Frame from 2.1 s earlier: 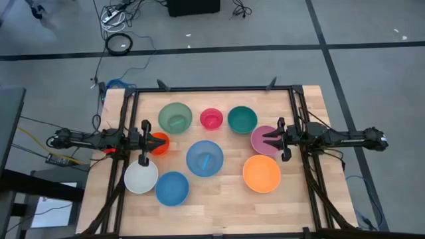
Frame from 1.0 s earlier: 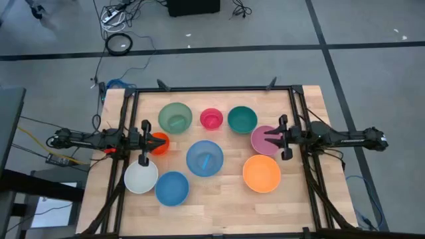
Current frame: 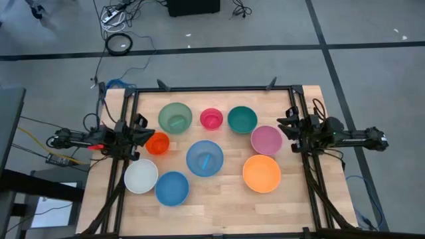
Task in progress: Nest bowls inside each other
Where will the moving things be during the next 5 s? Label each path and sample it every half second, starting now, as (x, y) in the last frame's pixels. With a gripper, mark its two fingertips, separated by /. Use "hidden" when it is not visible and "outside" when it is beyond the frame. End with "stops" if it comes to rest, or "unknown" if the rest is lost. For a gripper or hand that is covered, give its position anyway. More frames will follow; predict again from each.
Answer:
robot's left gripper: (154, 132)/(154, 133) (152, 126)/(152, 127) (165, 124)/(165, 125) (173, 120)/(173, 121) (173, 115)/(174, 116) (173, 108)/(173, 110) (173, 113)/(174, 114) stops
robot's right gripper: (278, 125)/(277, 121) (268, 125)/(268, 121) (253, 122)/(254, 118) (254, 119)/(256, 115) (228, 118)/(231, 115) (193, 117)/(195, 114) (185, 117)/(187, 114) (186, 111)/(190, 107) (187, 112)/(193, 108) (187, 113)/(193, 110) (188, 116)/(193, 112)

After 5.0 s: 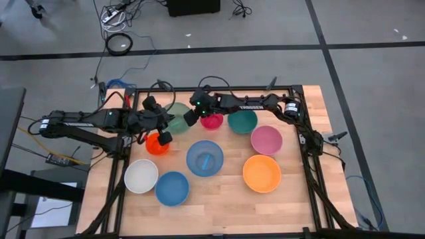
translucent green bowl: (175, 118) (175, 118) (175, 118) (175, 118) (174, 118) (175, 119) (176, 119) (177, 119) (177, 118) (176, 121) (176, 127)
robot's right gripper: (188, 116)/(193, 112) (188, 119)/(194, 114) (188, 122)/(193, 118) (188, 124)/(193, 120) (184, 125)/(189, 121) (185, 126)/(189, 122) (185, 125)/(189, 120) (192, 122)/(197, 118) (189, 121)/(194, 118) (188, 128)/(193, 125) (188, 127)/(189, 126)

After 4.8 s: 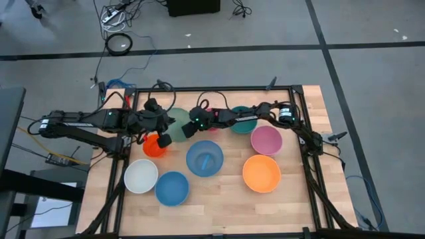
translucent green bowl: (175, 125) (176, 131) (185, 138) (194, 146) (200, 153) (205, 161) stops
robot's left gripper: (175, 119)/(176, 121) (175, 119)/(176, 121) (174, 126)/(174, 128) (171, 147)/(171, 148) (170, 150)/(170, 151) (173, 148)/(173, 149) (174, 146)/(174, 148) stops
robot's right gripper: (187, 128)/(192, 125) (187, 126)/(187, 126) (187, 119)/(187, 119) (210, 141)/(210, 141) (210, 144)/(210, 143) (211, 146)/(213, 140) (208, 139)/(211, 134) (214, 144)/(217, 140) (189, 150)/(191, 146) (190, 169)/(191, 165) (192, 172)/(193, 169)

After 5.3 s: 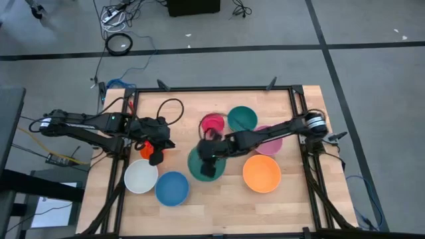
large orange bowl: (262, 173) (262, 173) (262, 173) (262, 173) (261, 174) (259, 174) (246, 172) (213, 161) (209, 162) stops
robot's left gripper: (175, 145)/(175, 147) (162, 165)/(162, 167) (174, 159)/(174, 161) (175, 158)/(175, 159) (181, 148)/(181, 150) (185, 144)/(185, 145) (185, 144)/(185, 145) (185, 143)/(185, 145) (168, 157)/(168, 159) (164, 163)/(163, 165) (165, 168)/(164, 171)
robot's right gripper: (199, 158)/(200, 154) (249, 123)/(251, 121) (276, 152)/(277, 151) (276, 167)/(282, 162) (271, 170)/(277, 165) (270, 169)/(271, 168) (257, 160)/(257, 160) (219, 146)/(219, 146) (218, 149)/(219, 146) (226, 145)/(229, 140) (228, 145)/(231, 139)

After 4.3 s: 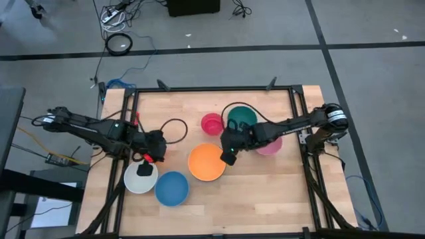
solid blue bowl: (172, 189) (172, 189) (172, 189) (172, 189) (172, 189) (172, 187) (180, 178) (202, 157) stops
robot's left gripper: (164, 160)/(163, 161) (165, 167)/(164, 169) (170, 168)/(167, 174) (172, 169)/(170, 175) (176, 169)/(175, 174) (179, 172)/(179, 173) (189, 158)/(189, 159) (206, 140)/(206, 140) (208, 142)/(208, 143) (204, 141)/(203, 146) (190, 140)/(190, 145)
robot's right gripper: (226, 147)/(229, 142) (228, 145)/(231, 139) (228, 145)/(231, 139) (228, 145)/(232, 139) (229, 146)/(232, 140) (229, 146)/(232, 140) (230, 145)/(233, 139) (246, 136)/(250, 131) (256, 131)/(261, 127) (260, 133)/(264, 128) (260, 147)/(265, 141)

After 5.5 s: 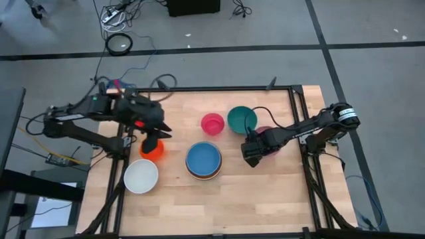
light pink bowl: (266, 141) (266, 142) (265, 142) (264, 141) (256, 142) (216, 147) (206, 156) (202, 161) (203, 160) (204, 158) (205, 157)
robot's left gripper: (172, 131)/(172, 136) (163, 126)/(164, 132) (158, 126)/(159, 131) (157, 126)/(158, 131) (147, 129)/(148, 134) (143, 138)/(143, 143) (139, 145)/(140, 150) (138, 151)/(139, 157) (141, 156)/(142, 162) (141, 155)/(142, 161) (141, 161)/(142, 167)
robot's right gripper: (256, 153)/(262, 147) (255, 153)/(261, 147) (252, 143)/(259, 137) (252, 152)/(257, 147) (252, 153)/(252, 153) (208, 166)/(208, 166) (205, 171)/(206, 169) (205, 173)/(206, 166) (210, 174)/(211, 169) (213, 174)/(214, 169) (218, 159)/(218, 154)

